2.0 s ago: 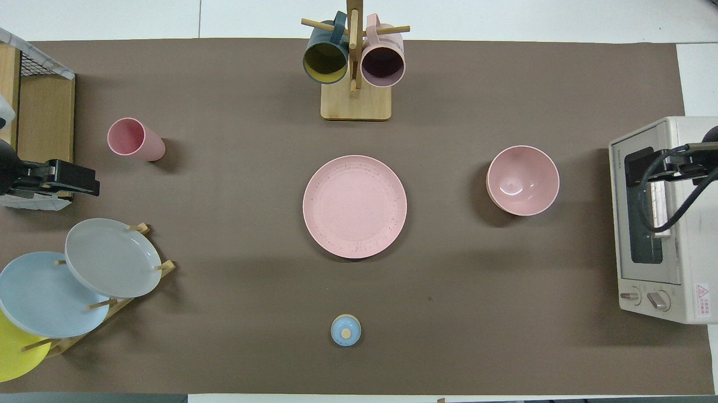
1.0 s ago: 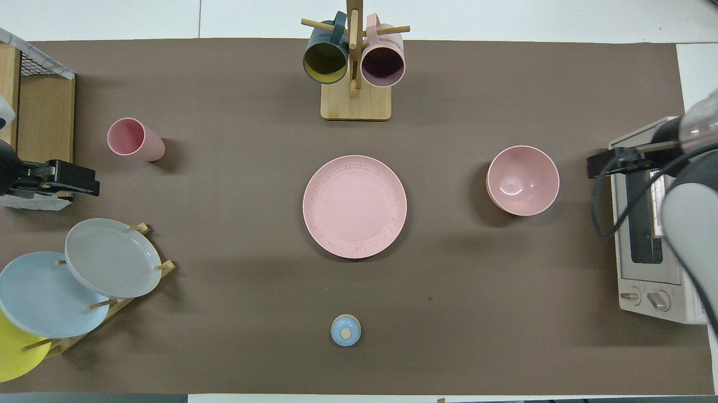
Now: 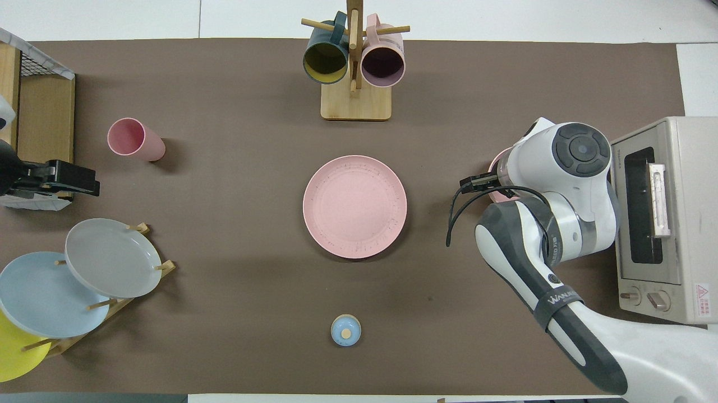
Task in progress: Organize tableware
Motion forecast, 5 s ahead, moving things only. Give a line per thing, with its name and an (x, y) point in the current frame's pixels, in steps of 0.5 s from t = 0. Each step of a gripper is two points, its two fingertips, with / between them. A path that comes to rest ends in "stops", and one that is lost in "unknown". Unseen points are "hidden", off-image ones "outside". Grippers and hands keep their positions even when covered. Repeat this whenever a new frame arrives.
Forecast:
pink bowl: (523, 180) (523, 180) (523, 180) hidden (352, 194) (355, 200) (357, 206) (359, 212) stops
pink cup: (136, 139) (136, 139) (136, 139) (136, 139) (136, 139) (136, 139) (136, 139) (136, 139) (136, 138) (141, 131) (232, 148)
robot's left gripper: (91, 187)/(30, 191) (91, 187)/(30, 191) (91, 187)/(30, 191) (91, 179)/(29, 183) (145, 156)/(96, 159) (167, 144)/(125, 148) (168, 141)/(127, 145) (156, 144)/(142, 145) (142, 136)/(140, 136) (165, 126)/(163, 127) (297, 154)/(295, 154)
robot's right gripper: (511, 177)/(471, 184) (497, 185)/(480, 188) (482, 183)/(480, 183) (397, 187)/(394, 187) (319, 194)/(317, 194) (327, 201)/(325, 201) (330, 209)/(328, 209) (337, 203)/(315, 203) (419, 169)/(376, 171) (576, 148)/(516, 155) (643, 154)/(581, 159)

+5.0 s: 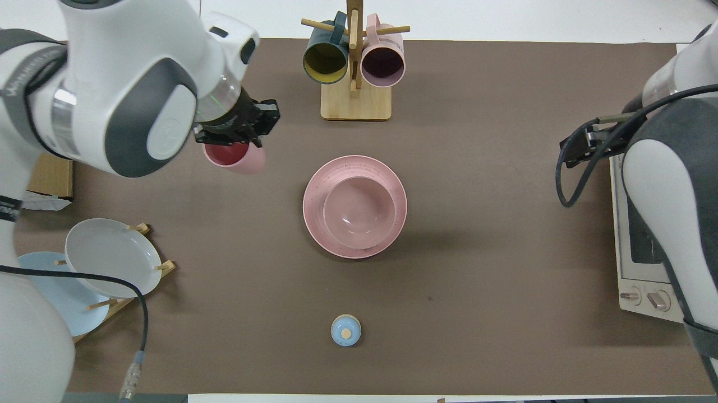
pink cup: (232, 148) hidden hidden hidden hidden (359, 210) stops
robot's left gripper: (292, 152)/(290, 153) (370, 185)/(368, 186) (370, 191)/(368, 192) (369, 197)/(367, 198) (370, 201)/(369, 202) (378, 193)/(354, 204) (315, 154)/(268, 178) (147, 159)/(84, 175) (97, 183)/(37, 190) (97, 187)/(37, 194) (106, 179)/(46, 185)
robot's right gripper: (642, 153)/(580, 159) (660, 163)/(598, 167) (671, 160)/(610, 168) (667, 161)/(607, 170) (677, 169)/(616, 177) (684, 174)/(623, 181) (693, 175)/(631, 180) (705, 176)/(644, 180) (695, 174)/(633, 179) stops

